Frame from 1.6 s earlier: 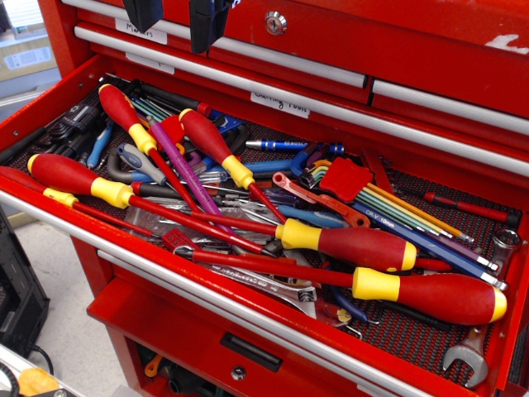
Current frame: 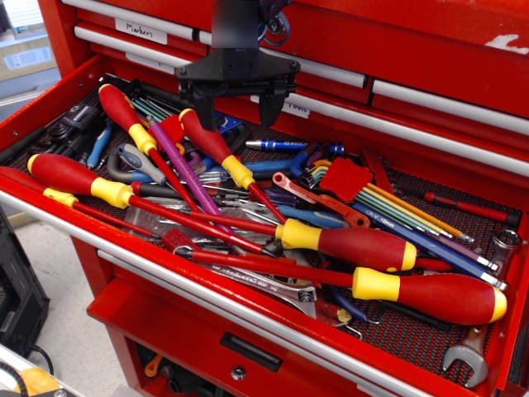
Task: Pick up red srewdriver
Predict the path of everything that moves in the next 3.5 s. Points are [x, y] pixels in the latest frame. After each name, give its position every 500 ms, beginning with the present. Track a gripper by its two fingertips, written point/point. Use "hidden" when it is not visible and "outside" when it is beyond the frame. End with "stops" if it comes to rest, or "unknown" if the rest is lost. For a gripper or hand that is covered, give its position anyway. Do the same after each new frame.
red and yellow screwdriver: [226, 159] [226, 159] [230, 154] [240, 144] [237, 143] [214, 125] [186, 85] [164, 54]
red tool drawer: [264, 213] [264, 213] [268, 208] [275, 197] [276, 196] [269, 206] [266, 211] [264, 214]
black robot gripper: [207, 131]/[267, 128] [212, 155]/[268, 149] [206, 176]/[260, 167] [224, 169]/[269, 159] [224, 169]/[262, 158] [202, 146]/[237, 139] [175, 100]/[206, 98] [154, 64]/[181, 65]

